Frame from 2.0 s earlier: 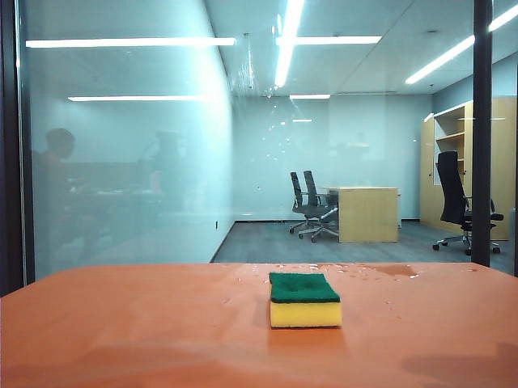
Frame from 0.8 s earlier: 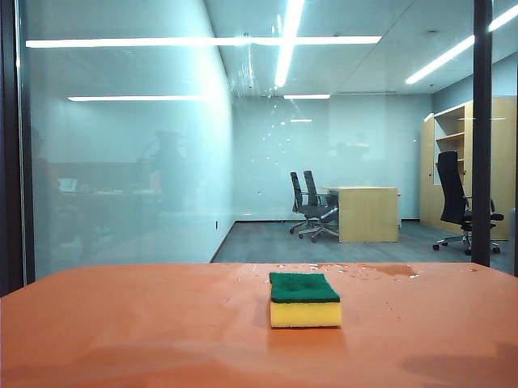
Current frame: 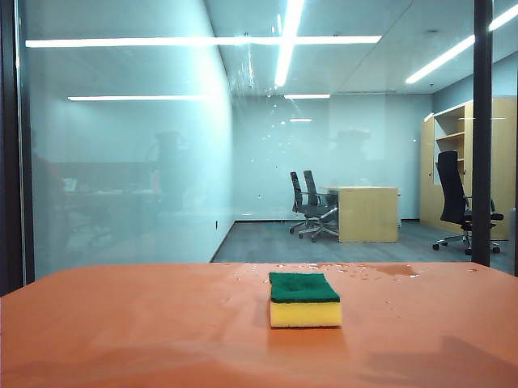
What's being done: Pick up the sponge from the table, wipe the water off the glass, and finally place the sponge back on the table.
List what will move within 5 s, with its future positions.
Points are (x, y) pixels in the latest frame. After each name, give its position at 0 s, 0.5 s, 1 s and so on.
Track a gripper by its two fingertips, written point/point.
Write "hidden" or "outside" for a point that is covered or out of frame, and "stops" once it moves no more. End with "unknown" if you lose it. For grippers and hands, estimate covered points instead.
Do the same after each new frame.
green and yellow sponge: (304, 300) (304, 300) (304, 300) (304, 300) (304, 300) (304, 300) (304, 300) (305, 300) (306, 298) (311, 289) (332, 253)
robot's left gripper: outside outside outside/(10, 120) outside/(15, 119) outside/(24, 119) outside/(20, 143) stops
robot's right gripper: outside outside (427, 133)/(461, 154) (378, 199)/(416, 230) (323, 227)/(360, 255) (293, 259)/(331, 284) (289, 287)/(328, 309) (304, 301)/(321, 309) (309, 302)/(311, 303) (309, 284)/(311, 285) (331, 240)/(333, 241)

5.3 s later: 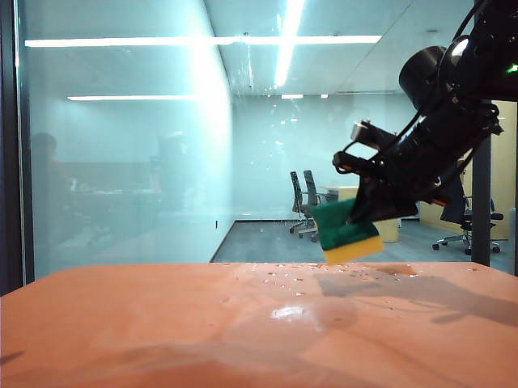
green and yellow sponge: (345, 230) (335, 173) (334, 134) (330, 106) (314, 93) (291, 70) (281, 87) (275, 127) (275, 168) (282, 165) (289, 133)
robot's left gripper: outside/(18, 148) outside/(15, 149) outside/(11, 128) stops
robot's right gripper: (348, 223)/(350, 223) (336, 163)/(338, 163) (335, 117)/(336, 118) (330, 103)/(332, 103) (316, 87)/(317, 87) (297, 57)/(298, 57) (281, 78)/(283, 78) (279, 120)/(280, 120) (279, 163)/(280, 163) (283, 170)/(285, 169) (291, 126)/(292, 126)

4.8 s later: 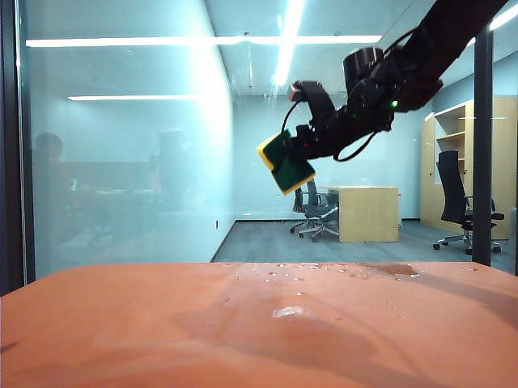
green and yellow sponge: (286, 162) (293, 102) (290, 97) (280, 131) (261, 180) (263, 180) (266, 148) (276, 100) (279, 97) (272, 127) (281, 175)
robot's right gripper: (289, 153)/(290, 153) (295, 94)/(297, 93) (298, 70)/(300, 70) (283, 124)/(284, 124) (258, 181)/(259, 181) (264, 184)/(265, 184) (267, 140)/(268, 140) (280, 88)/(281, 88) (285, 82)/(286, 82) (276, 125)/(278, 125) (282, 172)/(284, 171)

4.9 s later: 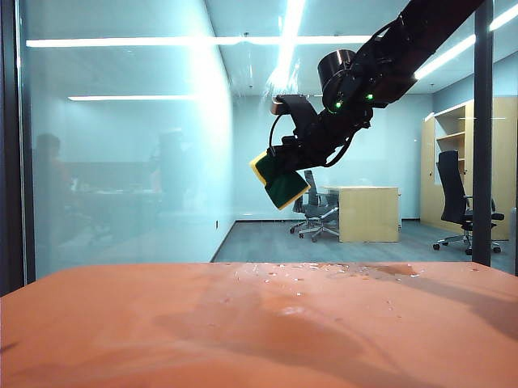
green and yellow sponge: (280, 177) (286, 160) (307, 126) (334, 93) (387, 64) (433, 82) (429, 180) (392, 226) (355, 264) (342, 283) (333, 305)
robot's right gripper: (282, 170)/(283, 170) (286, 159)/(288, 159) (296, 109)/(297, 109) (332, 82)/(334, 82) (388, 50)/(390, 50) (438, 62)/(440, 62) (433, 166)/(435, 168) (400, 211)/(402, 213) (358, 252)/(360, 254) (338, 252)/(354, 270) (348, 258)/(351, 261)

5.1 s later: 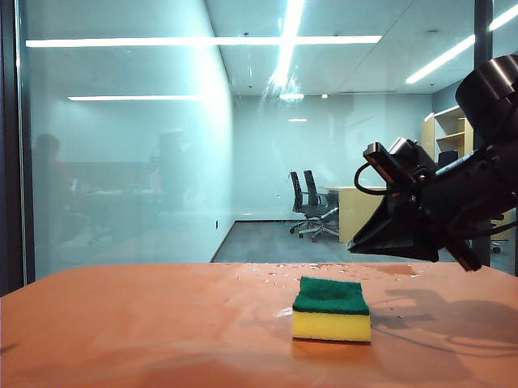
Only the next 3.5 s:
robot's left gripper: outside/(9, 130) outside/(9, 130) outside/(8, 130) outside outside outside outside outside
robot's right gripper: (348, 249)/(349, 250) (370, 223)/(371, 224) (438, 145)/(439, 145) (515, 94)/(516, 94) outside outside outside outside

